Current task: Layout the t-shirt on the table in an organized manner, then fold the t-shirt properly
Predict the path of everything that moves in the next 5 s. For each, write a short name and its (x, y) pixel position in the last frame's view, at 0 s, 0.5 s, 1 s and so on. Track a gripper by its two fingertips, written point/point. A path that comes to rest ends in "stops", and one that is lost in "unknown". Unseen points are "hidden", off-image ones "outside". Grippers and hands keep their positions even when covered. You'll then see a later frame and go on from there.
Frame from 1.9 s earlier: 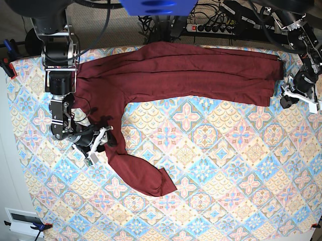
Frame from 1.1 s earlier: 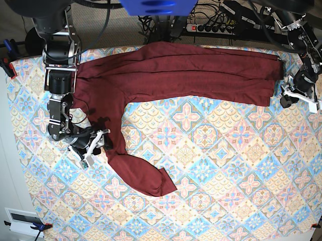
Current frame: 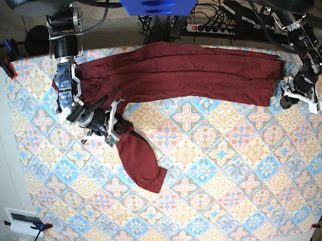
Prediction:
maroon t-shirt: (160, 90) (165, 85) (167, 83) (168, 82) (168, 82) (168, 82) (168, 82) (170, 82) (173, 78) (171, 76) (171, 75)
robot's left gripper: (288, 105)/(282, 108) (288, 105)/(282, 108) (284, 104)/(278, 107) (260, 125)/(253, 126) (200, 143)/(192, 142) (164, 137)/(156, 136) (152, 133)/(150, 132) (171, 147)/(171, 147) (219, 131)/(218, 131) (258, 107)/(258, 107) (254, 84)/(254, 84)
robot's right gripper: (118, 129)/(118, 129) (142, 97)/(142, 98) (158, 72)/(158, 73) (157, 67)/(155, 73) (129, 94)/(126, 100) (126, 98)/(122, 103) (125, 98)/(122, 104) (114, 106)/(110, 111) (114, 106)/(110, 111) (117, 104)/(113, 109) (122, 101)/(119, 107)

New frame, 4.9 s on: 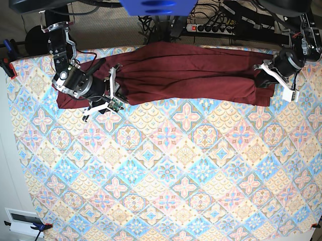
robot's left gripper: (255, 86)/(255, 86) (257, 86)/(257, 86) (267, 92)/(267, 92) (279, 86)/(279, 86) (277, 92)/(270, 93) (251, 90)/(244, 92) (268, 95)/(268, 95) (271, 85)/(269, 85) (294, 89)/(284, 90) (288, 81)/(278, 81) (273, 79)/(263, 79)
robot's right gripper: (122, 101)/(119, 106) (121, 92)/(118, 97) (131, 69)/(128, 75) stops

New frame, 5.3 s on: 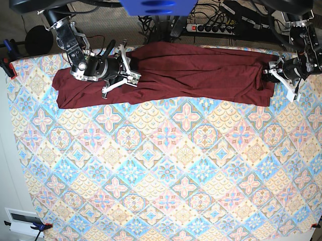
maroon t-shirt: (171, 75) (171, 75) (170, 75) (169, 75) (172, 76) (195, 80) (193, 82) (184, 81) stops
robot's left gripper: (272, 79)/(262, 79) (290, 82)/(280, 82) (278, 78)/(268, 79) (259, 81)/(251, 82) (260, 84)/(259, 84) (296, 99)/(295, 99) (274, 103)/(272, 103) (239, 99)/(237, 99) (221, 93)/(219, 93) (242, 99)/(230, 99) (252, 99)/(249, 99)
robot's right gripper: (132, 70)/(130, 75) (132, 69)/(130, 75) (134, 71)/(132, 77) (134, 71)/(132, 77) (134, 72)/(131, 78) (134, 75)/(132, 80) (121, 86)/(118, 92) (121, 86)/(118, 91) (121, 89)/(118, 94) (121, 89)/(118, 95) (93, 94)/(88, 99)

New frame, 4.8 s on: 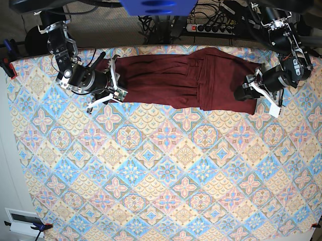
maroon t-shirt: (182, 81) (182, 81) (182, 81) (182, 81) (183, 81) (183, 81) (183, 81) (179, 83) (172, 86) (155, 89) (157, 90)
robot's left gripper: (245, 98)/(236, 99) (253, 101)/(252, 101) (255, 103)/(254, 103) (255, 103)/(254, 103) (254, 104)/(254, 104) stops
robot's right gripper: (121, 89)/(118, 95) (91, 89)/(82, 95) (101, 84)/(91, 88) (103, 73)/(94, 78) (115, 73)/(106, 77) (108, 73)/(100, 76) (109, 70)/(100, 74) (122, 70)/(114, 73) (101, 87)/(100, 88) (78, 94)/(77, 94) (87, 110)/(86, 111)

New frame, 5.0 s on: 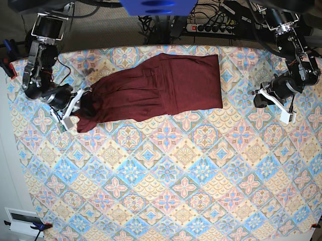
maroon t-shirt: (157, 90) (171, 88) (177, 86) (180, 86) stops
robot's left gripper: (255, 106)/(255, 106) (255, 99)/(254, 99) (251, 96)/(250, 96) (246, 90)/(245, 90) (247, 90)/(247, 90) (247, 92)/(247, 92) (242, 99)/(236, 98) (241, 86)/(237, 90) (233, 96)/(228, 100) (215, 100)/(213, 102) (216, 134)/(215, 135)
robot's right gripper: (91, 111)/(90, 111) (138, 107)/(137, 108) (172, 92)/(171, 94) (200, 97)/(199, 98) (211, 78)/(209, 84) (186, 94)/(183, 101) (181, 96)/(177, 103) (181, 96)/(178, 103) (181, 97)/(178, 103) (181, 97)/(178, 104) (180, 95)/(176, 101)

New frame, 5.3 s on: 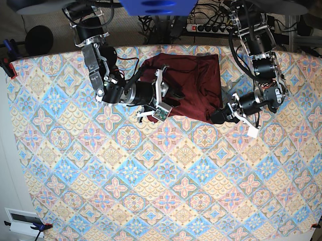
robot's left gripper: (213, 124)/(213, 124) (232, 118)/(227, 122) (213, 82)/(208, 81) (199, 73)/(193, 70) (220, 81)/(219, 81) (217, 67)/(217, 67) (223, 74)/(223, 74) (237, 77)/(228, 74) (210, 62)/(209, 62) (195, 70)/(194, 70) (185, 65)/(184, 65)
robot's right gripper: (179, 94)/(175, 101) (175, 95)/(171, 101) (174, 95)/(170, 101) (174, 94)/(170, 100) (169, 86)/(165, 92) (165, 64)/(163, 71) (167, 69)/(165, 76) (167, 76)/(164, 83) (153, 92)/(149, 99) (160, 115)/(158, 119) (165, 131)/(162, 134)

